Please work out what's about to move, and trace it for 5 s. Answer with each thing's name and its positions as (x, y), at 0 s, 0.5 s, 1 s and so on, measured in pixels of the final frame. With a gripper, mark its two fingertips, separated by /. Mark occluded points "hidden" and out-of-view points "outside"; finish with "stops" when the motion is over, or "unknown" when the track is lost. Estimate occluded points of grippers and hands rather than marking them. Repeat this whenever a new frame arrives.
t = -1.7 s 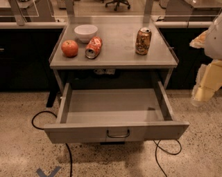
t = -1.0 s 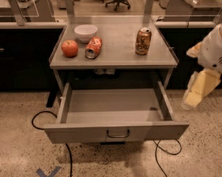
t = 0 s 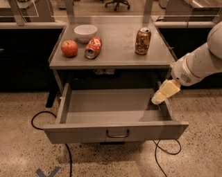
dented orange soda can: (143, 41) (143, 41) (143, 41) (143, 41) (143, 41) (147, 39) (151, 37) stops
robot gripper: (155, 102)/(171, 66) (152, 99)/(166, 63) (141, 94)/(146, 60) (130, 88)/(129, 56) (130, 84)/(131, 54) (131, 70)/(137, 42) (133, 57)/(144, 30) (129, 54)/(139, 28) (119, 48)/(127, 20) (119, 44)/(128, 15) (125, 40)/(136, 10)

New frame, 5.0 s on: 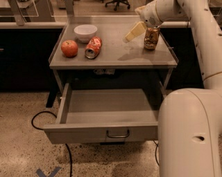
dented orange soda can: (152, 37) (152, 37) (152, 37) (152, 37) (152, 37) (152, 37) (151, 37) (147, 37) (128, 37) (124, 42) (123, 43)
robot gripper: (125, 40)/(136, 10) (146, 34)/(165, 3) (153, 32)/(174, 1) (142, 37)/(159, 13) (139, 41)/(153, 18) (139, 44)/(153, 21) (140, 45)/(153, 22) (140, 43)/(150, 26) (143, 38)/(146, 34) (144, 37)/(146, 35) (144, 36)/(146, 35)

